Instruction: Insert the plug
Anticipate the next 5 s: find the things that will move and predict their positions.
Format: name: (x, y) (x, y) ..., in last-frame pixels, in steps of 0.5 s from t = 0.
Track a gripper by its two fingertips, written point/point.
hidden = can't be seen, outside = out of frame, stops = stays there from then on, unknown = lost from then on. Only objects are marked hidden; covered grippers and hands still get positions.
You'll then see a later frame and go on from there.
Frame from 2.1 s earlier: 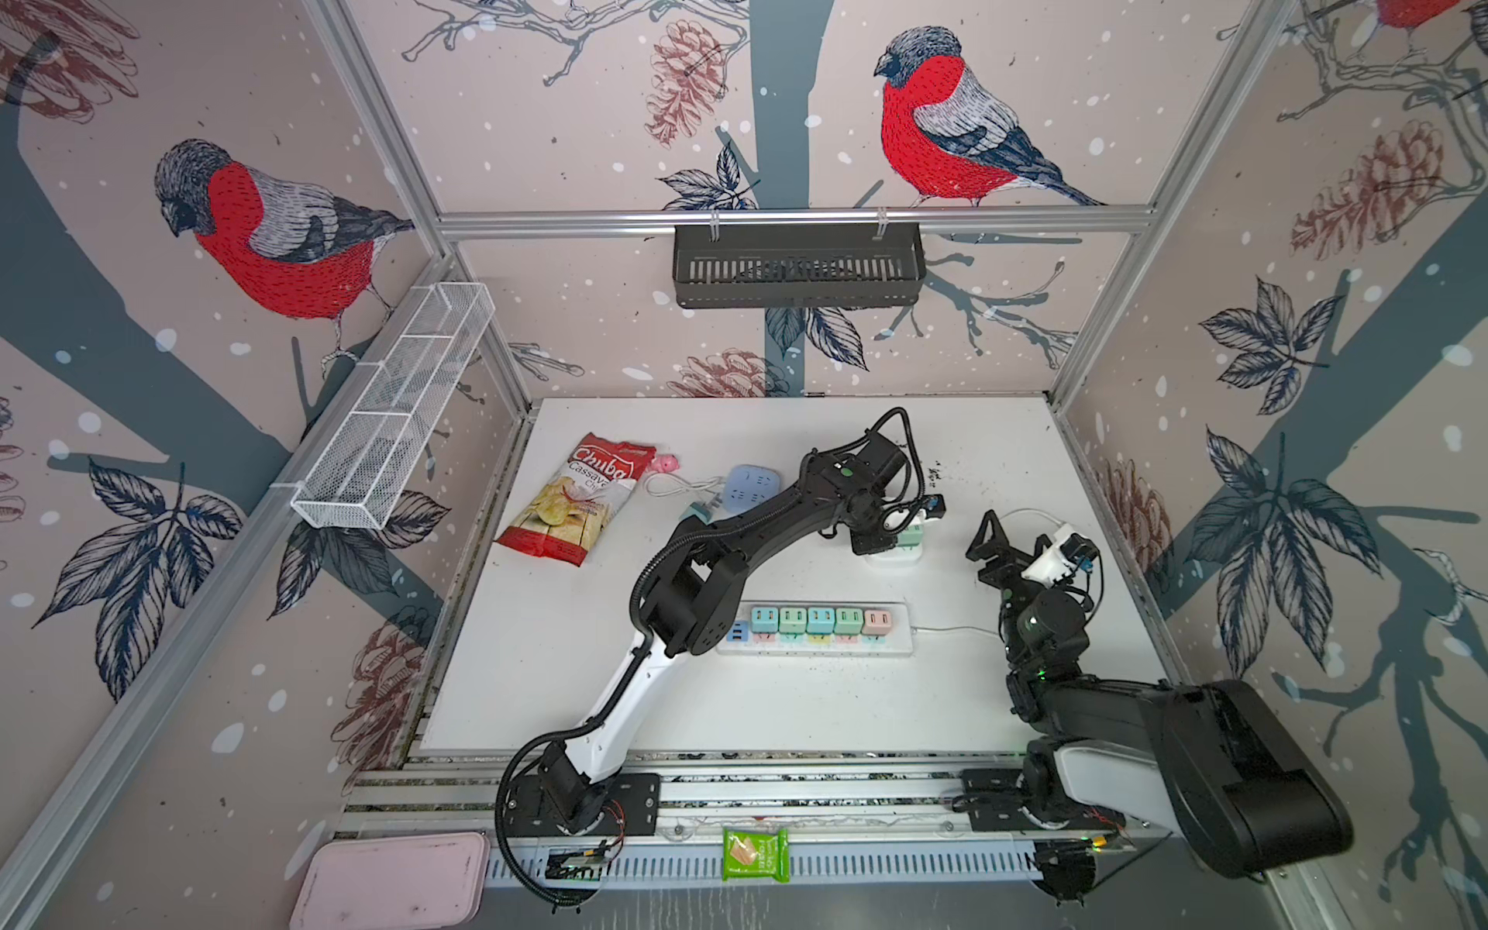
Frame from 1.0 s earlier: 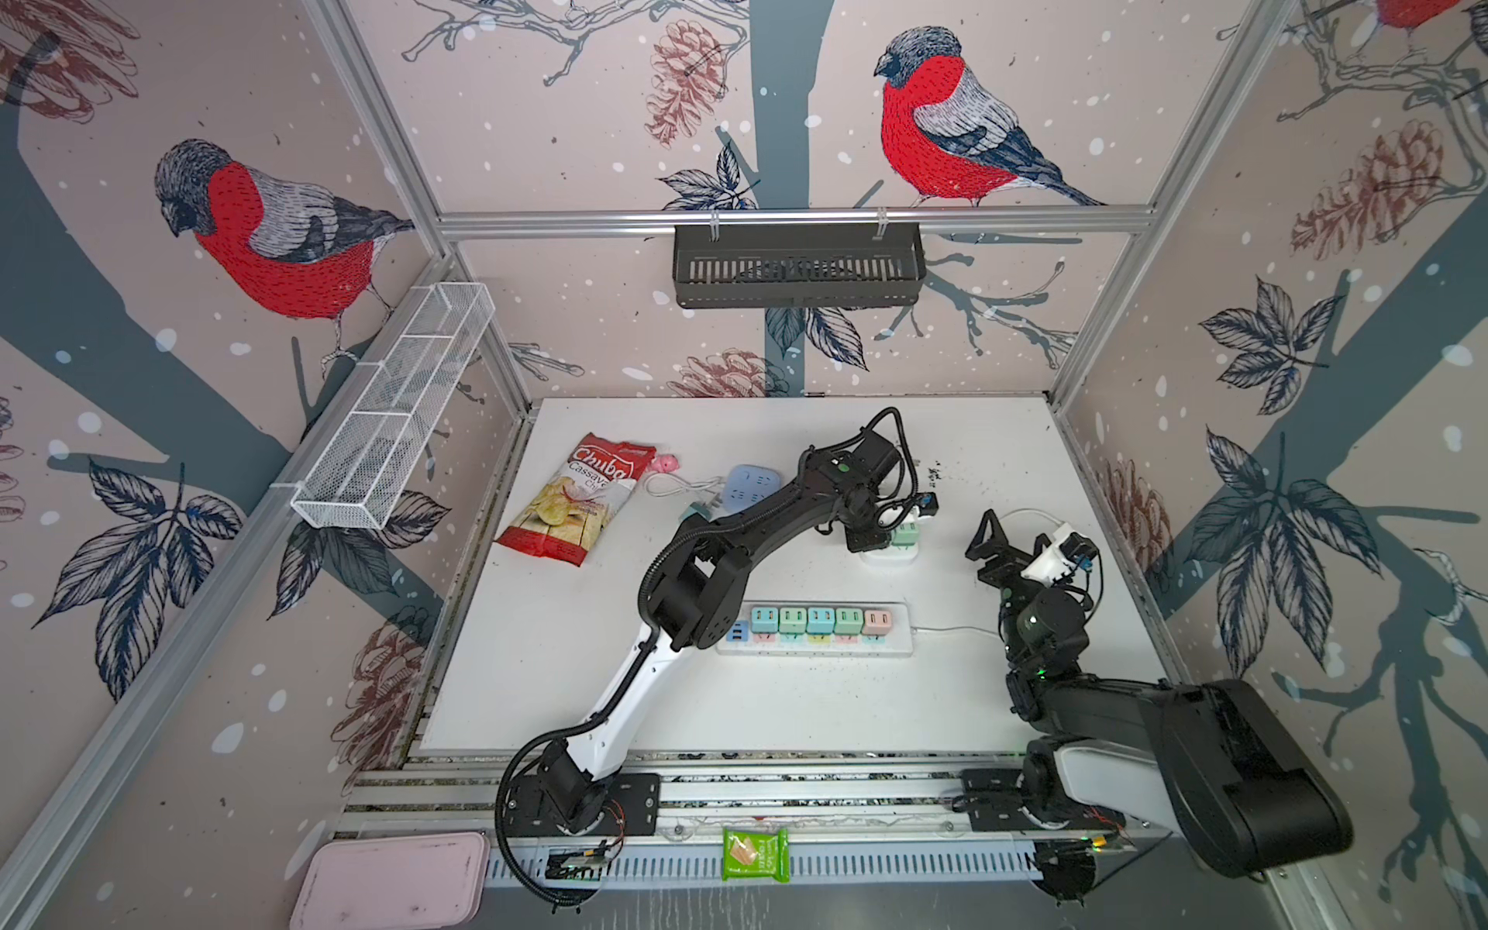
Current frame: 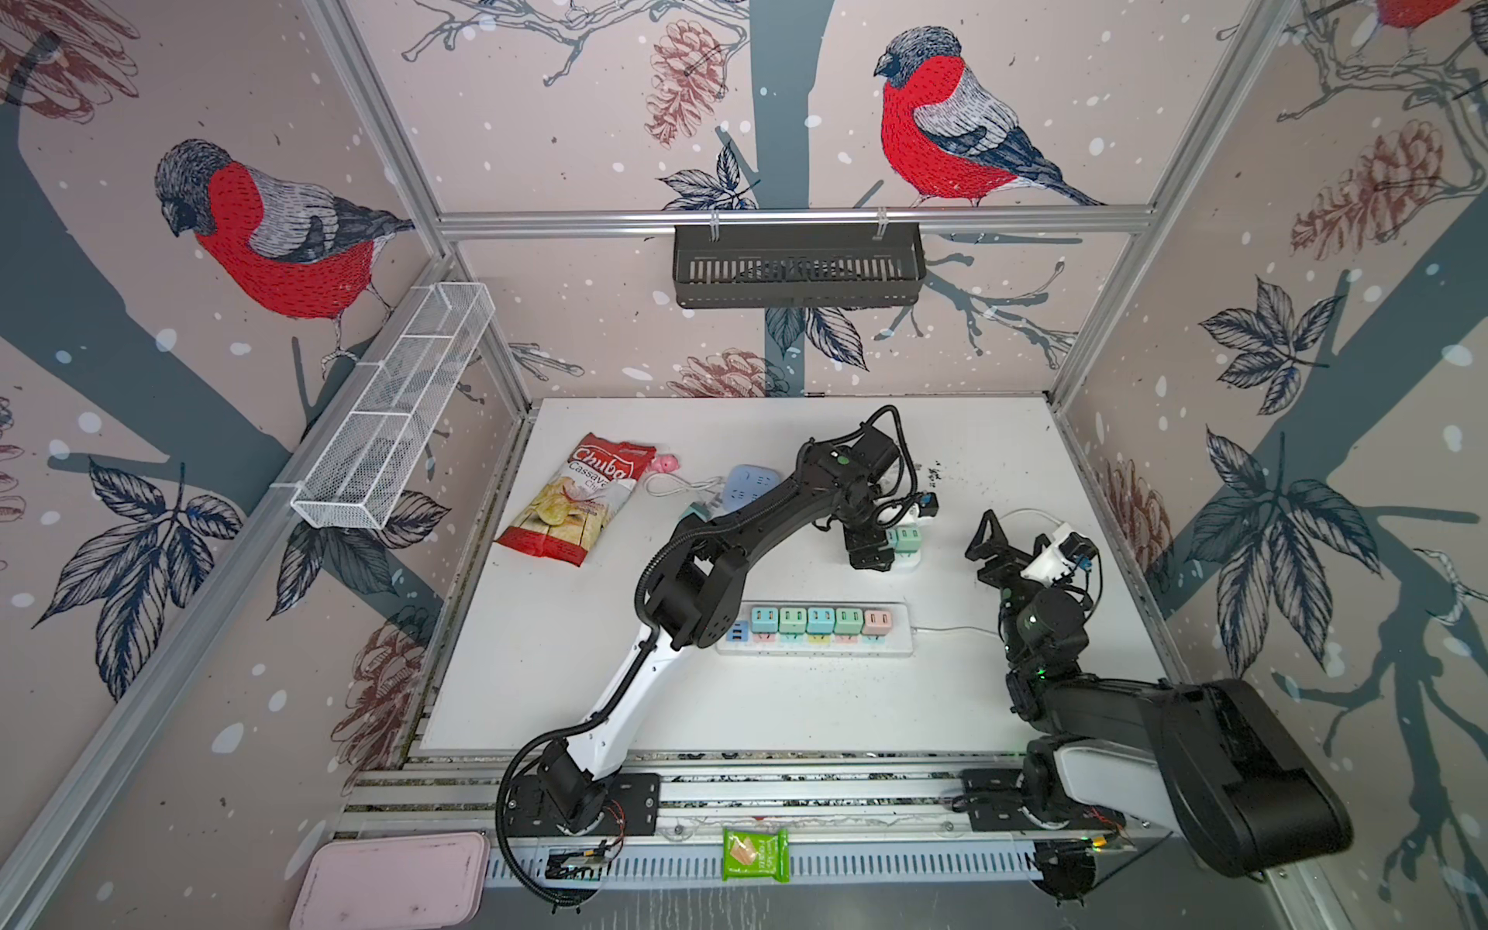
blue square power socket: (751, 488) hidden (751, 488) (751, 488) (751, 488) (751, 489) (751, 492) (751, 495) (757, 501) (789, 528) (792, 547)
robot's left gripper: (880, 522)/(888, 569) (847, 436)/(878, 487) (687, 450)/(750, 457) (584, 582)/(646, 564) stops
robot's right gripper: (989, 513)/(1039, 536) (988, 513)/(1038, 536) (989, 510)/(1038, 534) (945, 491)/(991, 506) (821, 474)/(876, 474) (743, 444)/(795, 439) (722, 441)/(771, 435) (725, 456)/(771, 449) (725, 468)/(770, 458) (788, 490)/(832, 492) (769, 509)/(816, 517)

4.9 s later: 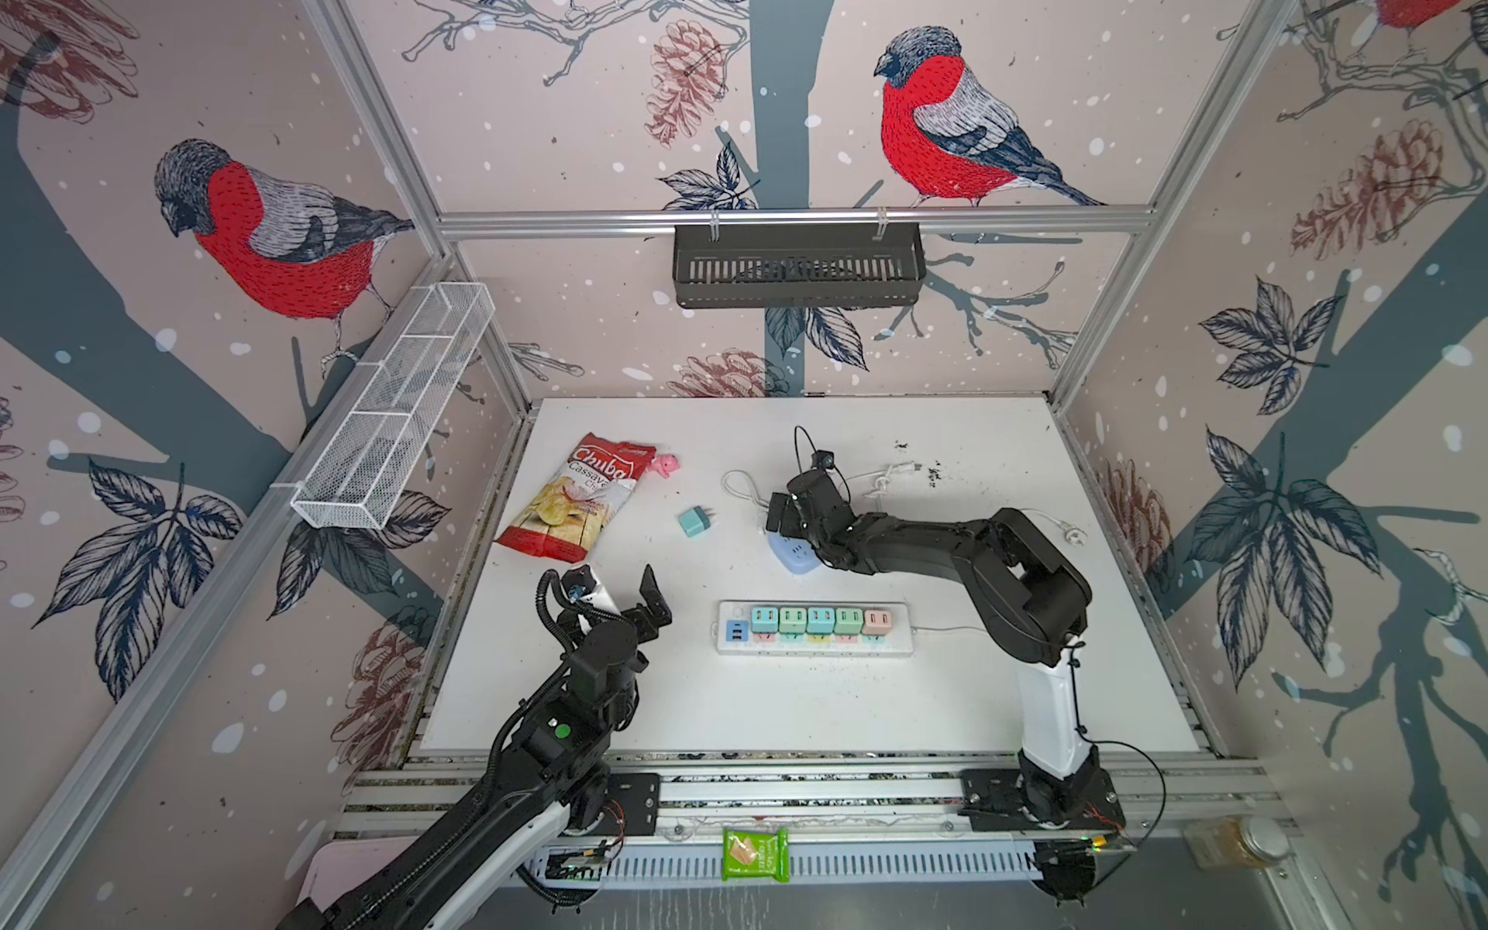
teal plug adapter: (693, 521) (693, 521) (693, 521) (693, 521) hidden hidden hidden hidden (721, 535) stops
robot's left gripper: (589, 588)/(648, 569) (588, 588)/(647, 568) (608, 573)/(666, 559) (634, 539)/(694, 534) (651, 486)/(706, 491) (680, 485)/(726, 492) (690, 510)/(732, 512) (727, 514)/(769, 524) (690, 489)/(746, 495) (559, 600)/(612, 569) (557, 604)/(607, 571)
robot's right gripper: (771, 503)/(818, 510) (758, 513)/(804, 523) (765, 506)/(821, 501) (893, 510)/(949, 514) (960, 536)/(1013, 554) (964, 534)/(1017, 552) (963, 535)/(1017, 552) (964, 535)/(1017, 552) (923, 526)/(973, 524) (782, 506)/(819, 464) (732, 530)/(756, 486)

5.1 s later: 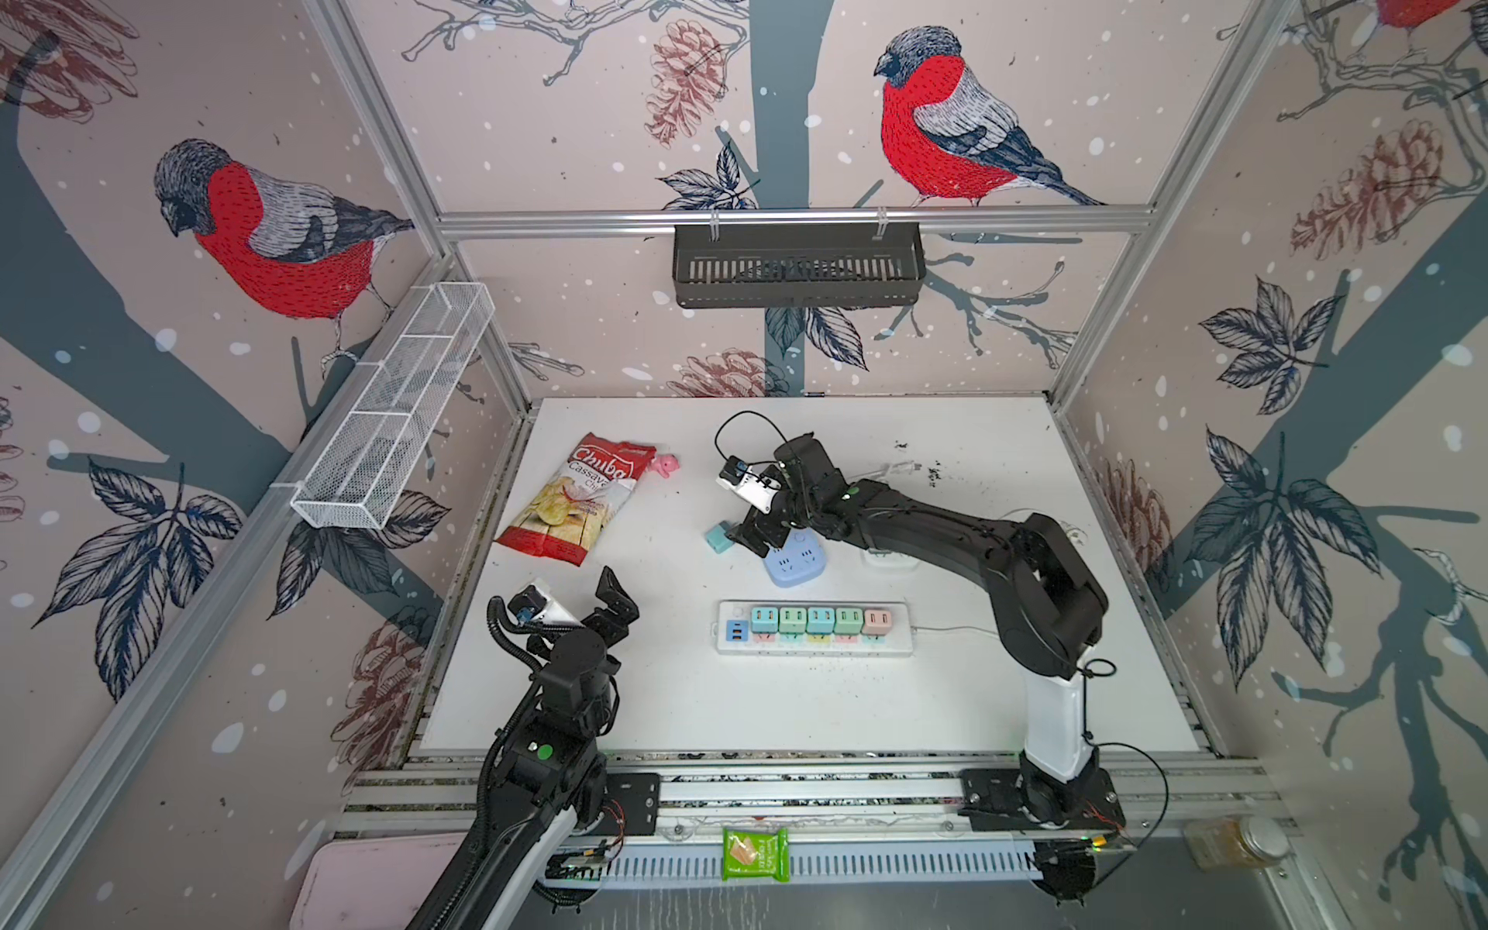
teal plug adapter: (721, 535) (719, 535) (718, 532) (718, 527) (718, 521) (738, 524) (758, 528) (802, 537) (814, 551) stops
robot's left gripper: (557, 604)/(607, 571) (558, 604)/(608, 571) (561, 603)/(611, 571) (561, 603)/(611, 571) (562, 604)/(612, 571) (565, 602)/(616, 572) (579, 580)/(631, 557) (685, 547)/(718, 555) (768, 551)/(799, 573) (803, 547)/(830, 567) (815, 550)/(829, 560)
robot's right gripper: (726, 535)/(749, 491) (726, 557)/(744, 513) (720, 546)/(739, 504) (711, 533)/(727, 501) (711, 536)/(725, 511) (720, 539)/(730, 522) (755, 544)/(765, 521) (795, 551)/(808, 525) (808, 566)/(823, 539) stops

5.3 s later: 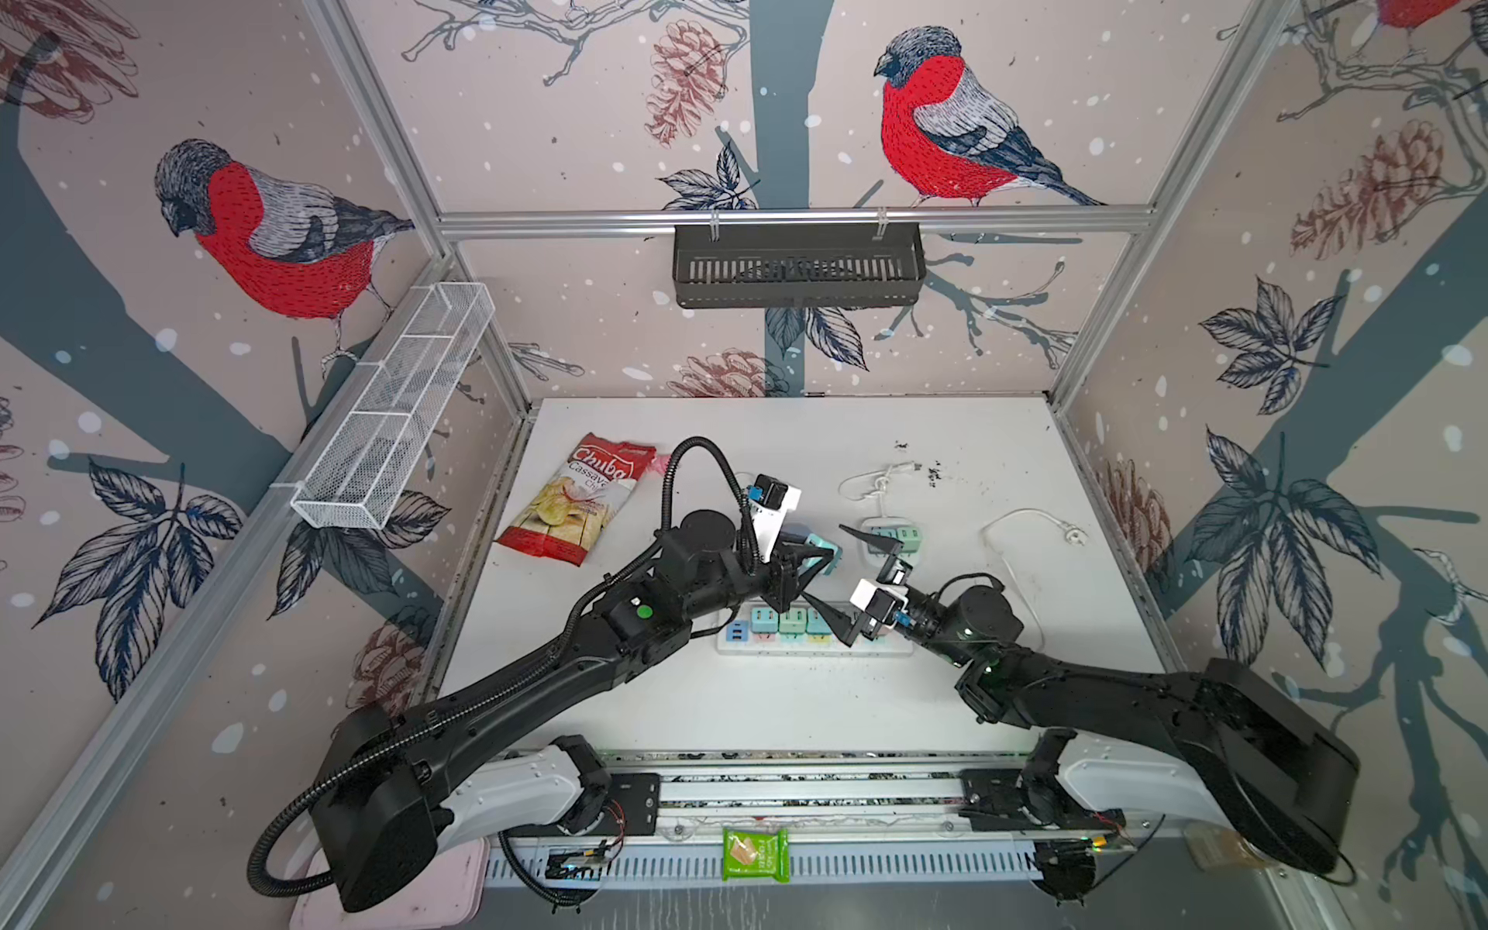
teal plug adapter: (816, 551) (798, 508) hidden hidden hidden hidden hidden hidden (797, 549) stops
robot's left gripper: (819, 544)/(832, 553) (778, 501)/(792, 509) (797, 495)/(809, 508) (808, 531)/(818, 542) (811, 537)/(821, 548) (810, 536)/(819, 547) (808, 534)/(818, 546) (806, 540)/(815, 551) (793, 523)/(820, 553) (716, 473)/(772, 506) (541, 545)/(603, 525)
robot's right gripper: (803, 592)/(839, 528) (842, 548)/(892, 495) (897, 506)/(955, 481) (906, 492)/(967, 474) (912, 498)/(973, 479) (913, 498)/(974, 479) (911, 498)/(972, 479) (910, 499)/(970, 480) (914, 499)/(975, 479) (947, 470)/(1008, 464) (1003, 475)/(1063, 498)

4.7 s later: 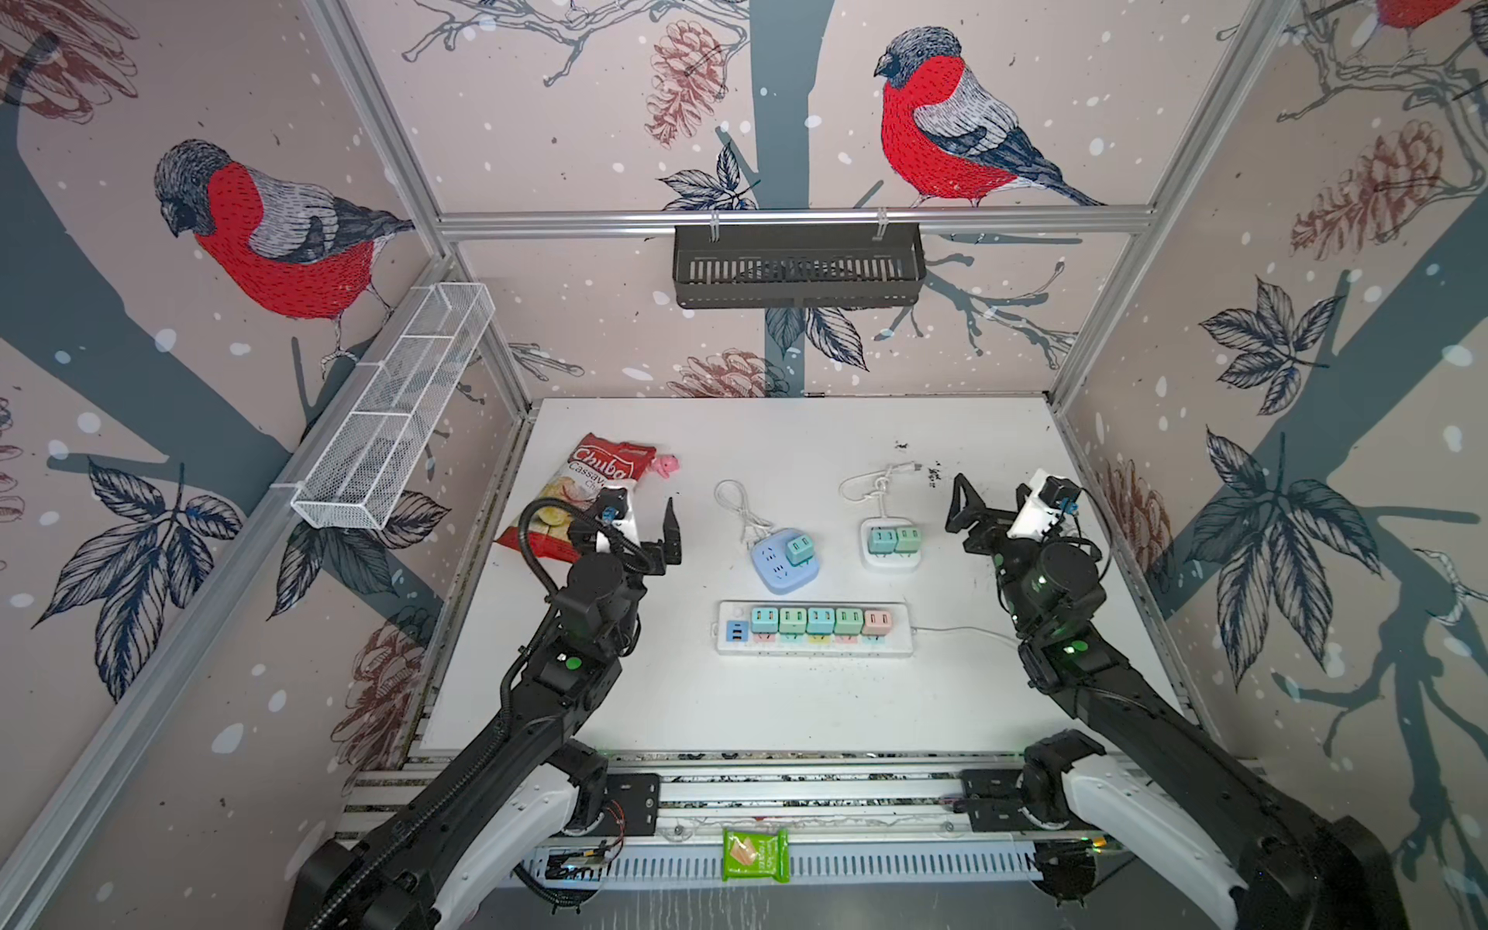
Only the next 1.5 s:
robot's left gripper: (605, 499)/(670, 501) (535, 569)/(593, 545) (557, 531)/(615, 517) (558, 530)/(616, 516)
robot's right gripper: (960, 476)/(1019, 486) (1017, 524)/(1080, 549) (995, 518)/(1055, 532) (994, 514)/(1055, 529)

